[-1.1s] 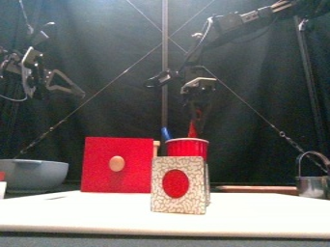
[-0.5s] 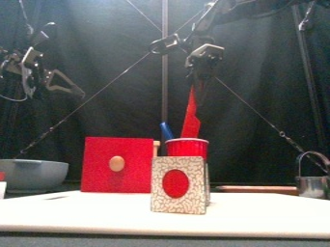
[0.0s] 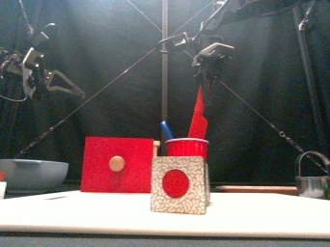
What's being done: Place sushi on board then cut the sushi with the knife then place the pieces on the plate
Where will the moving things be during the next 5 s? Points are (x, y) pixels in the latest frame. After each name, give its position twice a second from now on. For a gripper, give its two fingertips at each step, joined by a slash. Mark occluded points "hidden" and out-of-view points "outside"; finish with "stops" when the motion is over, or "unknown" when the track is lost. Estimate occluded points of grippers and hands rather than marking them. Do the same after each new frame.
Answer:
red plastic knife: (198, 125) (197, 139) (194, 131) (190, 119) (190, 104) (191, 89) (192, 74) (192, 81) (193, 87) (194, 89) (194, 90)
robot's left gripper: (74, 95)/(74, 95) (74, 95)/(74, 95) (74, 96)/(74, 95) (74, 95)/(74, 95) (78, 89)/(78, 89) (84, 78)/(84, 78) (97, 76)/(90, 64) (119, 85)/(110, 71) (144, 94)/(137, 83) (147, 101)/(139, 91) (147, 105)/(141, 96)
robot's right gripper: (203, 101)/(200, 102) (202, 115)/(199, 115) (202, 116)/(200, 116) (199, 100)/(198, 100) (210, 71)/(209, 72) (217, 70)/(217, 72) (226, 71)/(225, 72) (230, 77)/(229, 79) (231, 82)/(230, 84) stops

